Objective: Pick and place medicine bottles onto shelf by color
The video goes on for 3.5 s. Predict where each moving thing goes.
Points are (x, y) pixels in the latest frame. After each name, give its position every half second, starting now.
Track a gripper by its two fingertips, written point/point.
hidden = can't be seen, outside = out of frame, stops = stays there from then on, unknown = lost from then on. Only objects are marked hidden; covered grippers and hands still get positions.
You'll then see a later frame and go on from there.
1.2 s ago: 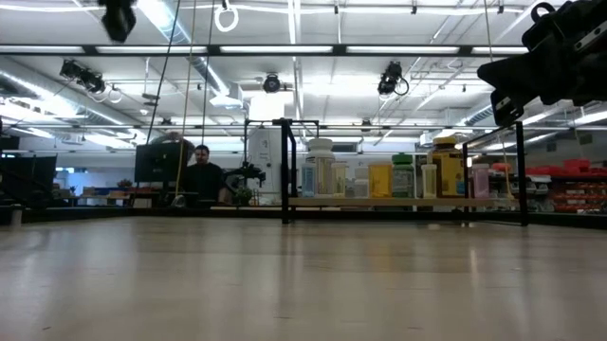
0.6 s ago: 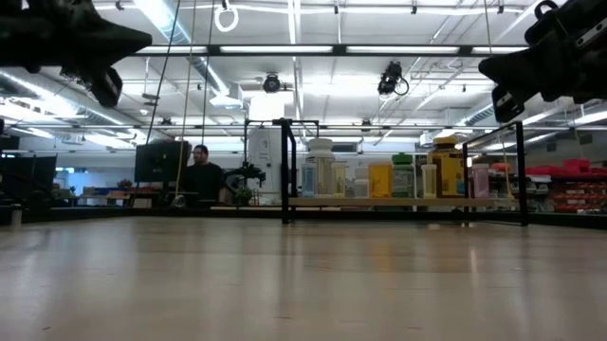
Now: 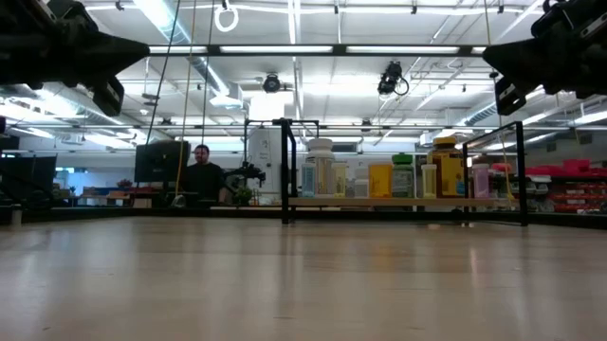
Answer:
robot's left gripper: (148, 51)/(148, 51) (152, 66)/(151, 63) (152, 74)/(150, 72) stops

